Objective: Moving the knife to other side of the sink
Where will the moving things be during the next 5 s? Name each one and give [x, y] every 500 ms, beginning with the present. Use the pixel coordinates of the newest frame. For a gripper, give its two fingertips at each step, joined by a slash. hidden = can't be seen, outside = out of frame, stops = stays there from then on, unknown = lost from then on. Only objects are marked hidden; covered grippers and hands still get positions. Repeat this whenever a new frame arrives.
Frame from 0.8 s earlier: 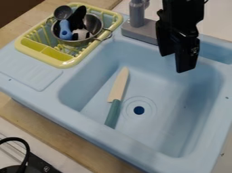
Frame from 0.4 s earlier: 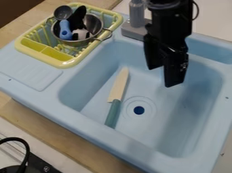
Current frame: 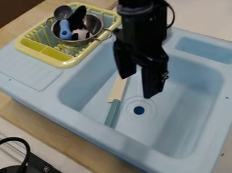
toy knife with teal handle: [116, 100] [116, 100] [116, 100] [116, 100] [117, 100] [122, 103] [124, 95] [147, 88] [170, 82] [189, 77] [197, 81]
black robot gripper: [126, 77]/[149, 97] [109, 96]/[136, 111] [92, 114]/[124, 125] [97, 115]/[127, 126] [103, 115]/[123, 122] [108, 116]/[121, 121] [110, 112]/[122, 117] [131, 109]/[142, 115] [152, 105]/[163, 111] [169, 100]/[180, 106] [177, 99]/[191, 106]

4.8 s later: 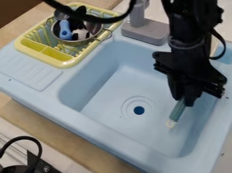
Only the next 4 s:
toy knife with teal handle: [196, 79] [197, 83] [197, 87] [198, 90] stops
black robot gripper: [177, 100]/[189, 106] [175, 98]/[194, 107] [174, 97]/[199, 109] [170, 95]/[202, 109] [159, 91]/[192, 107] [128, 90]/[159, 102] [109, 86]/[140, 96] [110, 69]/[140, 80] [110, 60]/[140, 71]

